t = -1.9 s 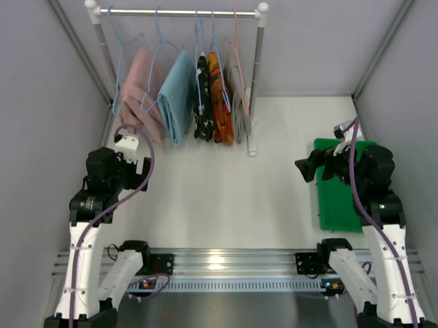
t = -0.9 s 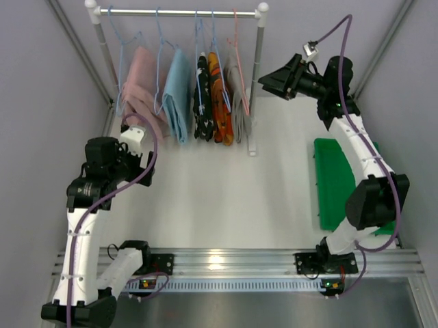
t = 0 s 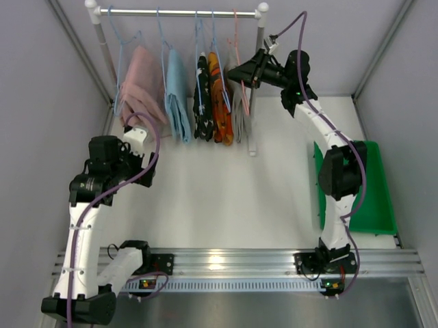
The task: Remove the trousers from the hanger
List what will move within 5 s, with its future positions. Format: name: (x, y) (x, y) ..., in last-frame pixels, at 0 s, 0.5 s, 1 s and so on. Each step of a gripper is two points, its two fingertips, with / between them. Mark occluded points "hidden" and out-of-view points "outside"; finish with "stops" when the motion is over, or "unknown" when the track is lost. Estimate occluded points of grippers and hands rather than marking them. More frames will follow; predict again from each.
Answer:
grey trousers: (237, 99) (237, 99) (242, 89) (248, 96) (272, 124) (271, 136) (269, 142) (254, 136) (268, 144) (263, 132) (273, 127)
pink wire hanger: (239, 68) (240, 68) (248, 60) (260, 71) (279, 104) (284, 116) (274, 122) (269, 119) (270, 122) (272, 112) (273, 108)
robot's left gripper: (129, 163)/(155, 173) (126, 164)/(152, 173) (122, 160)/(149, 167) (135, 134)/(161, 142) (165, 105)/(183, 111) (239, 108)/(250, 113) (268, 111)/(280, 113) (278, 106)/(279, 106) (279, 107)/(280, 107) (281, 94)/(281, 94) (283, 92)/(283, 92)
robot's right gripper: (226, 74)/(227, 77) (230, 72)/(229, 72) (238, 61)/(238, 62) (252, 80)/(251, 80) (267, 114)/(267, 114) (270, 126)/(270, 126) (261, 131)/(261, 132) (256, 130)/(256, 130) (275, 132)/(285, 128) (276, 160)/(296, 148) (269, 163)/(285, 150)

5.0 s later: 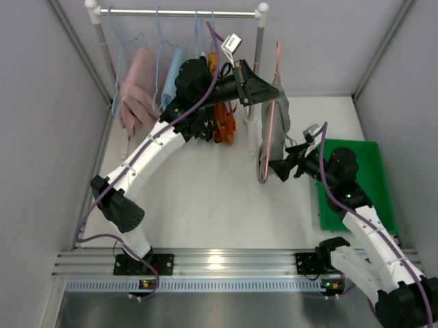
grey trousers: (274, 127) (263, 127) (267, 126) (270, 135) (279, 136) (282, 135) (274, 140) (267, 149) stops
pink wire hanger: (273, 108) (273, 108) (273, 108) (275, 116) (272, 126) (272, 122) (273, 112) stops
robot's left gripper: (283, 92)/(283, 92) (284, 93)/(284, 93) (284, 92)/(284, 92) (287, 102)/(287, 102) (281, 115)/(281, 116) (281, 111)/(281, 111) (283, 95)/(284, 95) stops
robot's right gripper: (269, 162)/(285, 149) (270, 159)/(282, 148) (265, 156)/(279, 144) (270, 135)/(271, 134) (301, 108)/(301, 108) (307, 107)/(308, 106) (288, 134)/(292, 131) (275, 160)/(284, 148) (271, 167)/(281, 152) (270, 160)/(281, 148) (265, 161)/(274, 150)

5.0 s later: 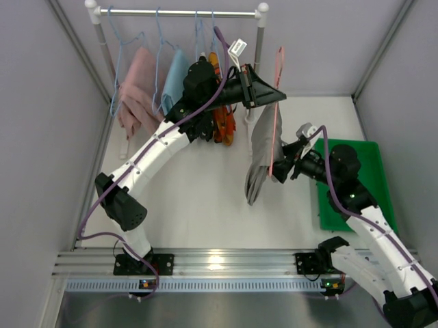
grey trousers: (266, 149) (271, 150) (283, 145) (330, 129) (372, 150) (362, 149) (352, 165) (347, 169) (343, 157) (339, 151) (345, 164)
pink wire hanger: (276, 110) (276, 113) (270, 122) (264, 125) (264, 118) (266, 113) stops
robot's left gripper: (286, 95)/(286, 95) (285, 98)/(285, 98) (277, 109)/(277, 109) (273, 121)/(274, 121) (274, 114)/(275, 114) (277, 109)/(277, 109) (277, 107)/(277, 107) (276, 107)/(276, 107) stops
robot's right gripper: (264, 163)/(275, 149) (276, 146)/(277, 146) (306, 115)/(307, 114) (373, 88)/(375, 88) (390, 118)/(392, 118) (401, 111)/(403, 111) (384, 142)/(386, 142) (368, 139)/(369, 139) (364, 124)/(366, 124) (353, 122)/(354, 122) (370, 146)/(371, 146)

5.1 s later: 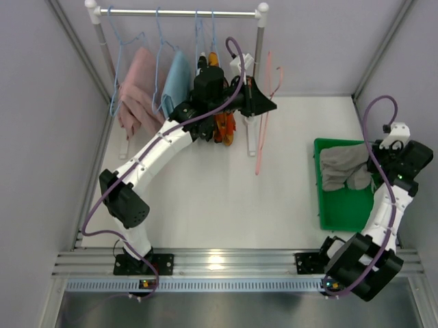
grey trousers: (346, 167) (341, 182) (344, 184) stops
pink wire hanger: (266, 111) (264, 115) (265, 117) (269, 116) (270, 113) (268, 106) (252, 84) (243, 59) (245, 63) stops
robot's left gripper: (276, 106)/(276, 106) (274, 110)/(274, 110) (274, 110)/(275, 110) (278, 106)/(278, 106) (276, 101)/(280, 101) (238, 80)/(253, 85) (200, 56)/(220, 75) (186, 62)/(211, 78) (178, 64)/(205, 77) (178, 67)/(205, 80) (179, 70)/(206, 82)
robot's right gripper: (368, 156)/(369, 156) (345, 184)/(374, 180) (313, 150)/(329, 143) (268, 134)/(277, 130) (262, 129)/(263, 129) (262, 122)/(262, 122) (245, 102)/(245, 102) (234, 67)/(234, 68) (237, 65)/(239, 68) (256, 72)/(265, 78) (239, 71)/(245, 75)

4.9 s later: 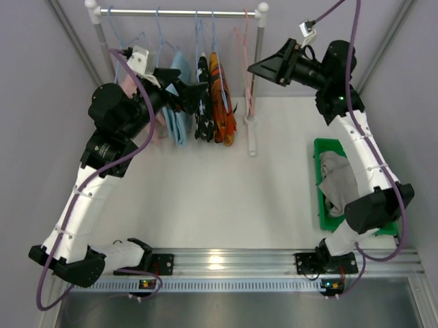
orange camouflage trousers: (222, 101) (222, 101) (222, 102) (222, 105) (223, 95) (230, 89) (236, 94) (238, 110) (227, 122) (228, 105) (232, 114)
blue wire hanger: (218, 67) (218, 67) (218, 67) (219, 66) (222, 56) (231, 55) (246, 66) (242, 89) (236, 99) (234, 97) (235, 102)
robot's left gripper: (180, 71)/(206, 82) (175, 69)/(202, 80) (173, 68)/(200, 79) (173, 70)/(200, 80) (168, 69)/(196, 78) (174, 70)/(199, 76) (197, 81)/(211, 83) (220, 80)/(227, 75) (245, 87)/(251, 81) (249, 88)/(249, 88) (250, 89)/(250, 88)
robot's right gripper: (247, 69)/(254, 72) (213, 71)/(218, 77) (207, 73)/(209, 77) (207, 71)/(207, 71) (212, 61)/(212, 61) (219, 58)/(219, 58) (237, 71)/(237, 71) (235, 99)/(235, 99) (224, 113)/(224, 113) (226, 116)/(229, 113) (267, 140)/(283, 121)

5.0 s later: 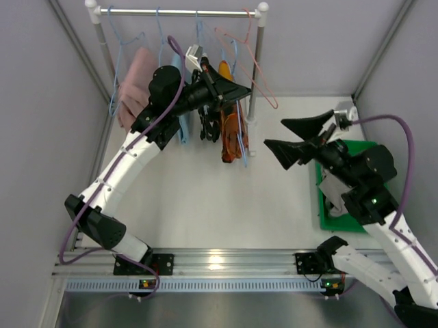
orange camouflage trousers: (232, 115) (227, 109) (234, 109) (227, 109) (229, 111) (237, 119) (254, 127) (282, 107) (351, 120) (396, 174) (383, 174)
blue wire hanger: (235, 102) (236, 94) (236, 94) (236, 95) (238, 97) (240, 112) (236, 110) (239, 108) (235, 109) (231, 111) (231, 111)
robot's left gripper: (250, 90)/(250, 89) (252, 83)/(252, 82) (252, 82)/(252, 82) (253, 83)/(253, 83) (255, 88)/(255, 87) (257, 102)/(257, 102) (246, 108)/(246, 108) (241, 114)/(241, 114) (238, 119)/(239, 119) stops
robot's right gripper: (264, 138)/(280, 119) (252, 152)/(269, 137) (240, 145)/(257, 129) (237, 134)/(254, 120) (234, 128)/(251, 113) (242, 115)/(243, 114) (270, 102)/(271, 101) (307, 86)/(309, 85) (389, 68)/(391, 67) outside (429, 147)/(431, 147)

